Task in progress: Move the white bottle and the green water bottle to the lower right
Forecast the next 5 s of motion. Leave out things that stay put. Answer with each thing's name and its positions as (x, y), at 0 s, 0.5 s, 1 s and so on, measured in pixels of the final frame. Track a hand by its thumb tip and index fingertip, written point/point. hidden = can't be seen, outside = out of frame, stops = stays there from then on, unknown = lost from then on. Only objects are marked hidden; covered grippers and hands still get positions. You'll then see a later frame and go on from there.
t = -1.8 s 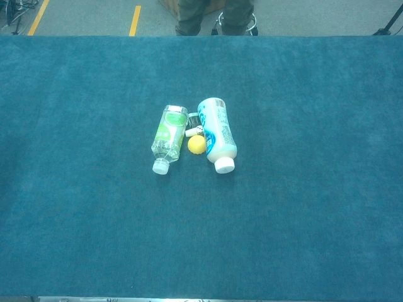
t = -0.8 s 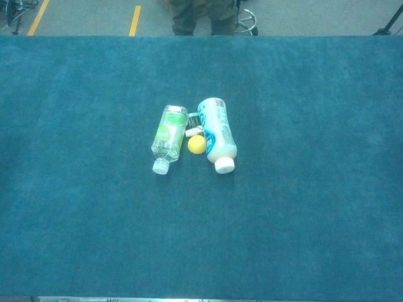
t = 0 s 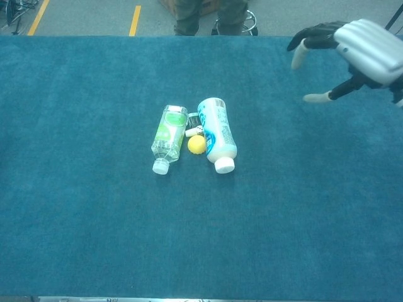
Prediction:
white bottle with blue label: (217, 133) (217, 133) (217, 133) (217, 133) (217, 134) (220, 135) (226, 136) (234, 133) (245, 133) (268, 148) (290, 185)
right robot hand: (305, 98)/(295, 67) (278, 108)/(260, 82) (253, 120)/(228, 100) (241, 134)/(213, 119) (237, 143)/(208, 130) (237, 148)/(208, 137) (243, 153)/(211, 141) (249, 150)/(219, 137) (258, 148)/(229, 135) (283, 162)/(249, 148) (306, 201)/(270, 186)

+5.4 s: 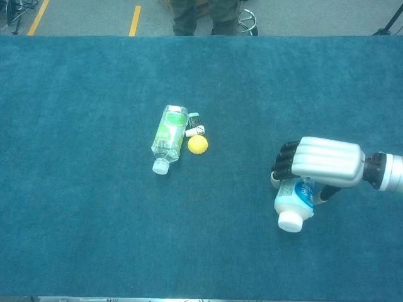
right robot hand: (312, 202)/(278, 188) (323, 201)/(273, 181) (312, 175)/(257, 148) (272, 127)/(222, 99) (228, 109)/(183, 79) (203, 120)/(157, 94) (191, 131)/(145, 111) (187, 138)/(141, 120) (185, 144)/(142, 128) (184, 148)/(147, 136) (186, 151)/(157, 140)

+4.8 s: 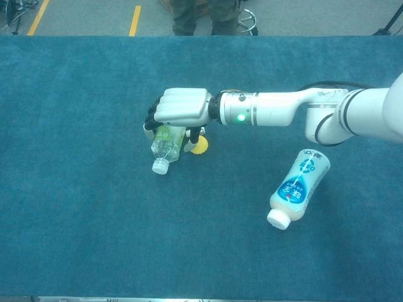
white bottle with blue label: (299, 187) (299, 187) (299, 187) (299, 187) (299, 187) (299, 187) (305, 188) (315, 190) stops
clear water bottle with green label: (169, 137) (178, 137) (179, 127) (191, 115) (220, 130) (240, 155) (262, 177) (276, 187) (271, 185) (276, 189) (276, 189)
white die: (201, 130) (208, 130) (211, 130) (211, 130) hidden (211, 130) stops
small white cylinder: (191, 133) (201, 133) stops
right robot hand: (185, 150)/(152, 139) (187, 151)/(162, 138) (187, 141)/(163, 126) (199, 131)/(174, 114) (229, 147)/(202, 129) (248, 171)/(223, 153) (271, 191)/(242, 174) (288, 199)/(247, 179) (284, 176)/(222, 140) (297, 124)/(248, 75) (352, 48)/(335, 12)
left robot hand: outside outside outside outside outside outside outside outside outside (16, 152)/(17, 120) (84, 146)/(91, 118)

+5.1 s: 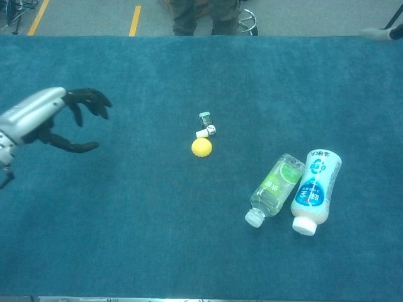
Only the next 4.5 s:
left robot hand: (98, 145)/(106, 118) (164, 156)/(176, 133) (199, 155)/(210, 134) (213, 147)/(225, 130) (222, 159)/(233, 142) (220, 155)/(230, 138) (224, 164)/(237, 146) (161, 143)/(176, 123) (71, 112)/(85, 93) (8, 104)/(21, 84)

